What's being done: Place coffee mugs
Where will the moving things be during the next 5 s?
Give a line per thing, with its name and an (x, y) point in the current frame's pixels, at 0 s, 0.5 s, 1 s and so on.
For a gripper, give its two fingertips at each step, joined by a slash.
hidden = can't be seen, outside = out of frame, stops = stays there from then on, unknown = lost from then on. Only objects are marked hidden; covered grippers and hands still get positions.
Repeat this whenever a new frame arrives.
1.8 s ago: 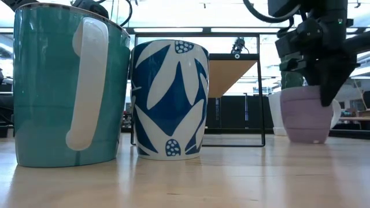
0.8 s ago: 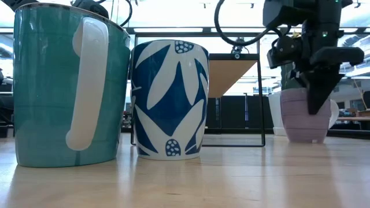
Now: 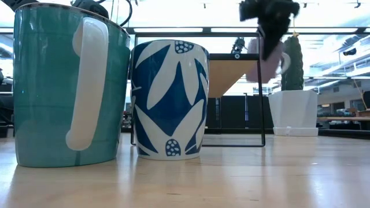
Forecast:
purple mug: (264, 61) (229, 46) (221, 55) (217, 61) (217, 64) (214, 64) (212, 65) stops
robot's left gripper: (141, 78)/(139, 70) (135, 70)/(134, 66) (131, 64)/(131, 60) (132, 59)/(132, 56) (133, 58)/(133, 56) (132, 59)/(132, 57) (132, 60)/(132, 58) (132, 60)/(132, 58) (131, 63)/(131, 60) (127, 40)/(118, 32) (109, 13)/outside
robot's right gripper: (264, 60)/(263, 60) (227, 44)/(226, 45) (214, 54)/(214, 54) (210, 61)/(211, 62) (211, 62)/(211, 63) (210, 58)/(212, 60) (208, 55)/(210, 56) (204, 53)/(207, 53) (197, 44)/(200, 45) (211, 17)/(212, 19) (241, 11)/(242, 13)

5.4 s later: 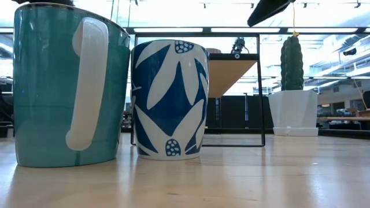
teal mug with white handle: (71, 86) (71, 86) (71, 86) (43, 86) (12, 86) (2, 86) (9, 88) (13, 90) (13, 90) (13, 90) (18, 86)
robot's left gripper: (84, 30)/(76, 7) (95, 45)/(95, 27) (87, 71)/(87, 59) (83, 73)/(82, 70) (48, 67)/(43, 65) (52, 63)/(43, 62) (77, 64)/(53, 64) (93, 18)/(65, 6) outside (41, 28)/(45, 11) (43, 60)/(45, 52)
robot's right gripper: (249, 24)/(249, 26) (247, 25)/(246, 27) (249, 19)/(248, 21) (250, 17)/(248, 20) (250, 17)/(248, 20) (250, 17)/(248, 20) (250, 16)/(248, 20) (250, 16)/(248, 19) (250, 17)/(248, 19) (248, 13)/(245, 16) (248, 12)/(245, 15)

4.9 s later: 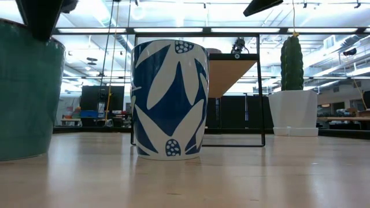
teal mug with white handle: (13, 90) (41, 73) (68, 56) (97, 42) (130, 38) (157, 35) hidden hidden hidden hidden hidden
robot's left gripper: (44, 53)/(47, 44) (25, 88)/(22, 87) (29, 38)/(27, 37) (95, 43)/(94, 42) (138, 35)/(137, 34) (163, 33)/(163, 32) (167, 42)/(166, 41) (168, 55)/(168, 54) (170, 60)/(169, 59) (177, 59)/(176, 58) (178, 59)/(178, 58)
robot's right gripper: (248, 12)/(245, 16) (248, 12)/(246, 16) (248, 12)/(246, 16) (246, 15)/(244, 18) (242, 26)/(241, 27) stops

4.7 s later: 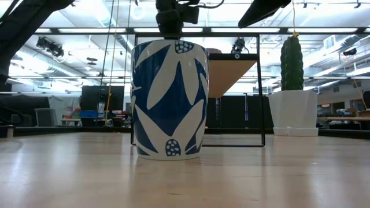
robot's left gripper: (177, 59)/(177, 58) (181, 58)/(180, 58) (184, 57)/(183, 57) (185, 56)/(184, 56) (189, 54)/(188, 54) (185, 51)/(184, 50) (185, 32)/(184, 31) (185, 4)/outside outside outside (163, 36)/(133, 30)
robot's right gripper: (240, 26)/(240, 28) (241, 26)/(240, 28) (241, 27)/(241, 29) (241, 27)/(241, 28) (241, 27)/(241, 28) (241, 27)/(241, 28) (244, 27)/(243, 29) (256, 30)/(254, 32) (256, 29)/(254, 32) (258, 24)/(256, 27) (256, 19)/(254, 23)

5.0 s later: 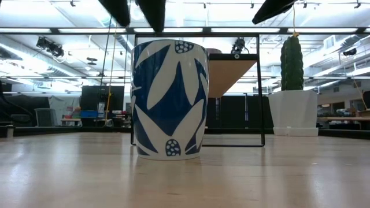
blue and white floral mug: (170, 99) (172, 99) (175, 99) (173, 100) (163, 87) (152, 31) (161, 10) (168, 2) (167, 20) (168, 35) (168, 44)
robot's left gripper: (163, 36)/(133, 30) (151, 75)/(120, 75) (166, 86)/(139, 87) (168, 97)/(148, 95) (154, 94)/(150, 93) outside outside outside (164, 18)/(163, 16) (168, 35)/(167, 34) (168, 42)/(167, 42)

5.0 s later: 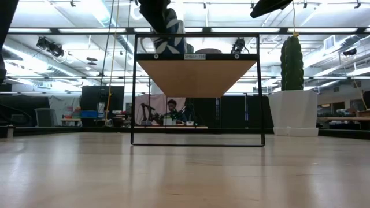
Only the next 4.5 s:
blue and white floral mug: (168, 44) (169, 49) (170, 52) stops
robot's left gripper: (168, 42)/(167, 42) (171, 50)/(170, 49) (172, 52)/(170, 51) (173, 53)/(170, 52) (179, 50)/(176, 49) (182, 49)/(180, 48) (181, 40)/(178, 39) (177, 2)/outside outside outside
robot's right gripper: (255, 12)/(253, 17) (256, 10)/(253, 15) (257, 9)/(254, 14) (257, 9)/(253, 14) (257, 9)/(253, 14) (257, 9)/(253, 14) (257, 9)/(253, 14) (257, 10)/(254, 14) (259, 9)/(255, 15) (276, 1)/(270, 11)

